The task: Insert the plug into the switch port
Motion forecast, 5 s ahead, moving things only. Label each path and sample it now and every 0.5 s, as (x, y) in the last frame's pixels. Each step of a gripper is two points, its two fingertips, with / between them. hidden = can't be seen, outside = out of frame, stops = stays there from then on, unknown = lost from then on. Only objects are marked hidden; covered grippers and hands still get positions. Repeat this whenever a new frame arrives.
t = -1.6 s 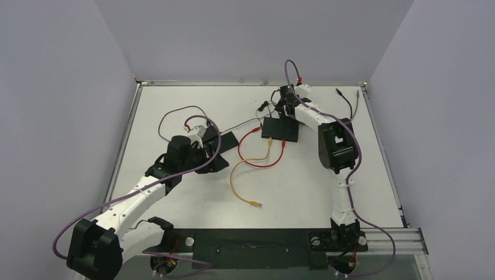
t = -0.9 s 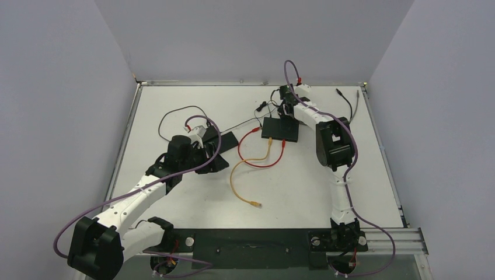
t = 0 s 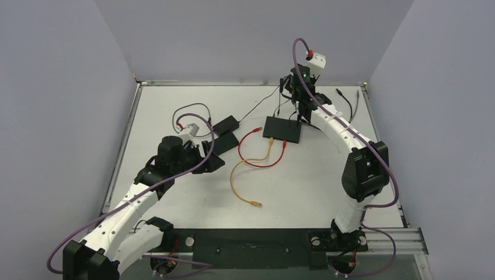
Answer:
large black network switch: (282, 129) (286, 136) (289, 143) stops
small black adapter with thin plug cable: (287, 90) (279, 121) (271, 151) (272, 160) (273, 164) (273, 166) (273, 168) stops
red ethernet cable: (261, 149) (263, 155) (266, 160) stops
yellow ethernet cable: (249, 172) (249, 177) (249, 181) stops
robot's right gripper: (295, 80)/(301, 83) (284, 88)/(290, 89) (276, 145)/(282, 144) (269, 161)/(276, 160) (267, 153)/(282, 150) (277, 165)/(293, 162) (273, 172)/(287, 165) (267, 176)/(279, 169) (271, 173)/(279, 169) (273, 170)/(278, 168) (272, 167)/(273, 167)

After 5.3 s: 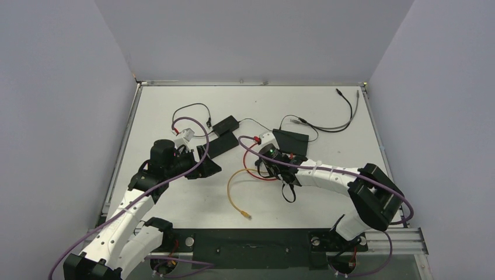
small black adapter with thin plug cable: (270, 169) (277, 157) (277, 159) (257, 156) (238, 154) (221, 153) (208, 152) (212, 151) (233, 150) (254, 149) (267, 174)
robot's left gripper: (210, 169)/(221, 168) (213, 166)/(223, 166) (224, 160)/(229, 163) (224, 156)/(227, 165) (221, 157)/(225, 169) (221, 156)/(226, 170) (220, 154)/(224, 167) (220, 157)/(222, 162) (222, 159)/(222, 159) (231, 163)/(231, 163) (237, 181)/(237, 181)
robot's right gripper: (273, 164)/(273, 164) (281, 148)/(281, 148) (279, 148)/(279, 148) (260, 143)/(260, 143) (238, 141)/(238, 141) (220, 136)/(220, 136) (205, 134)/(205, 134) (203, 134)/(203, 134) (213, 136)/(213, 136) (260, 141)/(260, 141) (278, 180)/(278, 180)

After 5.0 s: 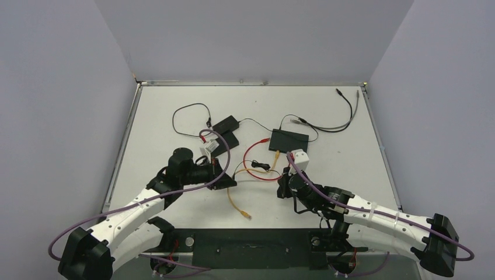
small black adapter with thin plug cable: (268, 176) (268, 186) (267, 188) (266, 190) (265, 191) hidden hidden hidden hidden hidden hidden
robot's left gripper: (237, 183)/(237, 183) (235, 191)/(235, 191) (236, 195)/(236, 195) (237, 198)/(237, 198) (235, 204)/(235, 204) (233, 211)/(233, 211) (233, 213)/(233, 213) (233, 214)/(233, 214) (232, 213)/(233, 213) (226, 187)/(232, 188) (214, 155)/(223, 153)
robot's right gripper: (279, 181)/(279, 181) (274, 181)/(292, 179) (279, 163)/(301, 159) (258, 190)/(269, 172) (251, 203)/(250, 185) (236, 206)/(233, 197) (236, 209)/(233, 204) (232, 208)/(231, 206) (233, 208)/(233, 208) (246, 192)/(246, 192) (248, 187)/(248, 186)

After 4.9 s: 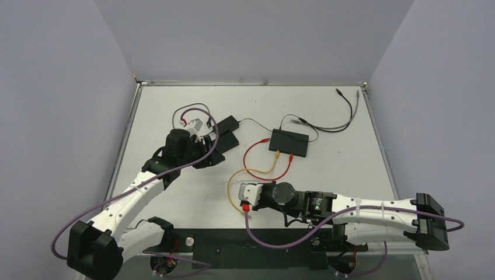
small black switch box: (221, 145) (221, 145) (221, 145) (222, 147) (224, 156) (228, 166) (230, 170) stops
yellow ethernet cable: (249, 183) (249, 183) (249, 183) (249, 183) (249, 183) (249, 183) (249, 183) (250, 180) (253, 174) (263, 167) (262, 172)
robot's left gripper: (216, 159)/(224, 158) (213, 141)/(222, 139) (213, 131)/(222, 129) (213, 139)/(222, 137) (217, 157)/(226, 155) (216, 177)/(225, 175) (213, 182)/(221, 180) (207, 185)/(215, 182) (206, 181)/(215, 178) (211, 168)/(219, 166) (219, 156)/(228, 154)
robot's right gripper: (247, 186)/(247, 186) (252, 188)/(252, 188) (256, 192)/(256, 192) (256, 193)/(256, 193) (255, 196)/(255, 195) (251, 199)/(251, 199) (241, 209)/(241, 208) (232, 219)/(232, 219) (239, 195)/(239, 195) (258, 170)/(259, 170) (257, 180)/(257, 180)

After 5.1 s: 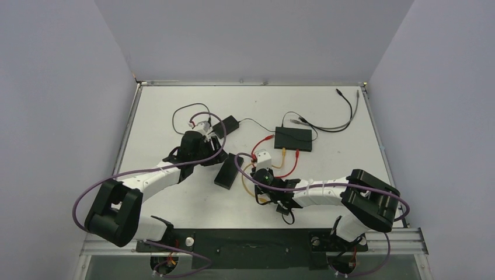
robot's left gripper: (219, 157)/(228, 155) (216, 164)/(225, 162) (217, 170)/(226, 169) (219, 176)/(227, 175) (225, 181)/(233, 180) (230, 189)/(237, 188) (227, 189)/(234, 188) (222, 185)/(230, 185) (225, 191)/(232, 191) (230, 195)/(237, 194) (235, 195)/(238, 195)
robot's right gripper: (255, 180)/(256, 180) (244, 187)/(244, 187) (236, 185)/(236, 185) (241, 177)/(242, 177) (245, 170)/(245, 170) (235, 166)/(236, 166) (251, 165)/(251, 165) (252, 189)/(252, 189) (250, 199)/(250, 199) (244, 203)/(245, 203) (238, 200)/(238, 200)

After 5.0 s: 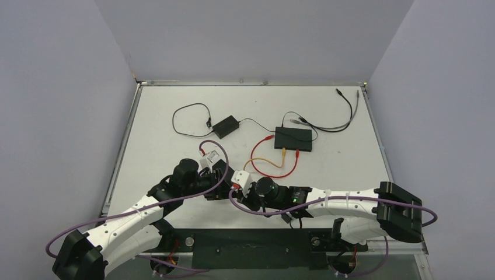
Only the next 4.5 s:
robot's left gripper: (235, 195)/(238, 195) (236, 196)/(237, 196) (238, 195)/(238, 195) (239, 196)/(239, 196) (241, 196)/(241, 196) (241, 196)/(241, 196) (241, 196)/(241, 196) (240, 197)/(241, 197) (230, 179)/(234, 178) (216, 167)/(223, 165)
robot's right gripper: (238, 200)/(238, 200) (237, 202)/(237, 201) (239, 199)/(239, 199) (242, 200)/(244, 195) (246, 203)/(247, 199) (244, 204)/(245, 200) (242, 202)/(243, 201) (243, 201)/(243, 201) (248, 199)/(248, 199) (249, 199)/(249, 199)

